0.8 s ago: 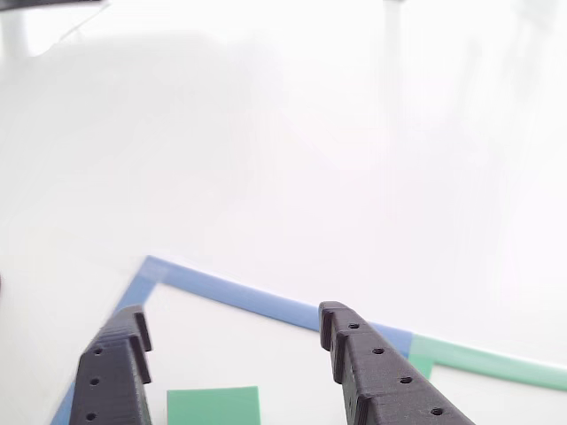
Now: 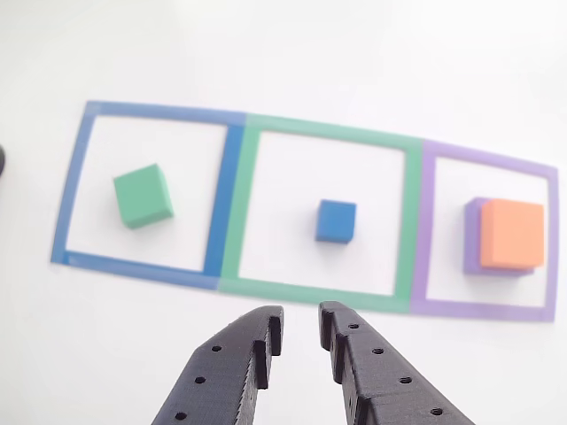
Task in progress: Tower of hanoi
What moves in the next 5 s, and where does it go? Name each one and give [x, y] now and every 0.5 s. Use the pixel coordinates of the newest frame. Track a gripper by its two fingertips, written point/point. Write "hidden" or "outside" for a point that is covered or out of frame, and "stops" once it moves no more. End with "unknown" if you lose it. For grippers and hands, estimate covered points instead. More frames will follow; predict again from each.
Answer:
blue cube: [336, 221] [268, 191] [213, 223] [182, 321] [176, 339] [189, 336] [214, 339] [243, 341] [265, 342] [278, 342] [278, 341]
black gripper: [277, 315]/[326, 312] [277, 315]/[326, 312] [192, 316]/[326, 312] [36, 333]/[326, 312] [26, 336]/[326, 312] [34, 333]/[326, 312] [59, 328]/[326, 312] [92, 322]/[326, 312] [144, 316]/[327, 312] [225, 313]/[329, 312] [225, 313]/[329, 312]

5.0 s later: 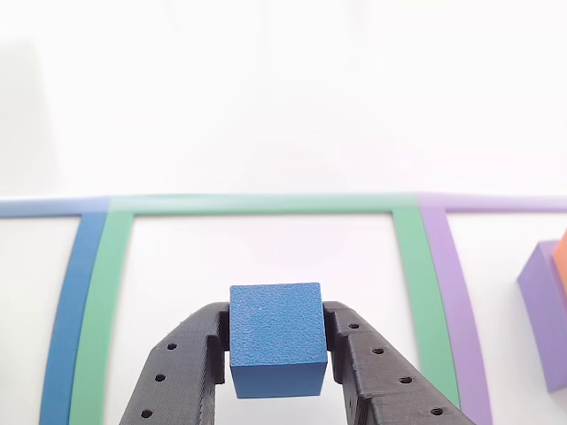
black gripper: [225, 313]/[329, 312] [225, 313]/[329, 312] [225, 313]/[329, 312] [225, 313]/[329, 312] [225, 313]/[329, 312] [225, 313]/[329, 312] [225, 313]/[329, 312] [225, 313]/[329, 312] [225, 313]/[329, 312] [225, 313]/[329, 312] [214, 313]/[328, 312]

